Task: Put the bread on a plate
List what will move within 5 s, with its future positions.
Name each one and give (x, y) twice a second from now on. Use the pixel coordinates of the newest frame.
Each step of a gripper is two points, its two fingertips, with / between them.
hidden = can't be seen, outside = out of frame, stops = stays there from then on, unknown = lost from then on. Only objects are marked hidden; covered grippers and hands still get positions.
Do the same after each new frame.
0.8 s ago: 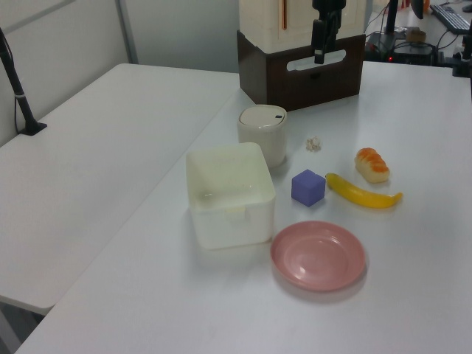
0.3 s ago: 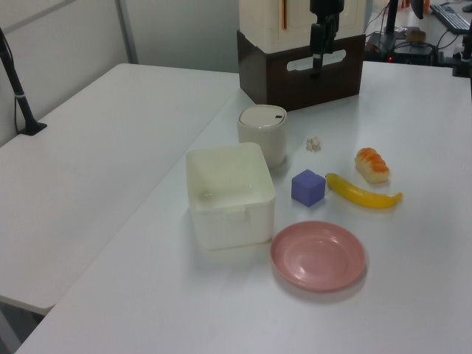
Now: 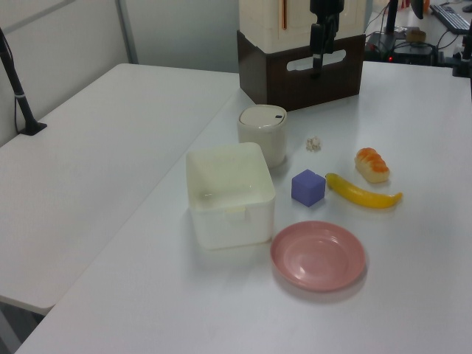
bread roll: (372, 165) (372, 165) (372, 165) (372, 165) (372, 165) (372, 165) (372, 165) (372, 165) (372, 165) (375, 158) (360, 154)
gripper: (329, 54)/(318, 67) (329, 54)/(318, 67) (330, 54)/(319, 67) (332, 63)/(322, 76) (333, 66)/(323, 80) (351, 98)/(344, 114) (375, 104)/(358, 120) (384, 121)/(362, 134) (378, 150)/(355, 163) (375, 167)/(364, 175) (355, 150)/(353, 152)

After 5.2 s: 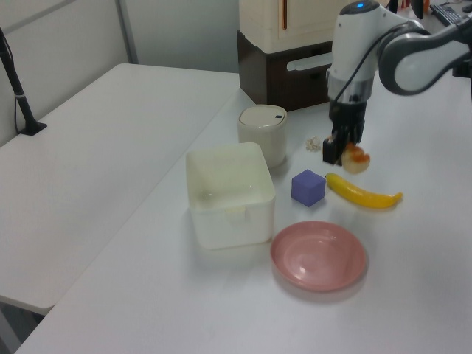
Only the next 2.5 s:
bread roll: (349, 155) (327, 214) (314, 247) (309, 249) stops
pink plate: (318, 255) (317, 256) (315, 259) (311, 263) stops
gripper: (344, 162)/(339, 166) (323, 222)/(315, 231) (317, 239)/(297, 265) (312, 202)/(291, 226) (334, 115)/(318, 135) (352, 69)/(338, 82)

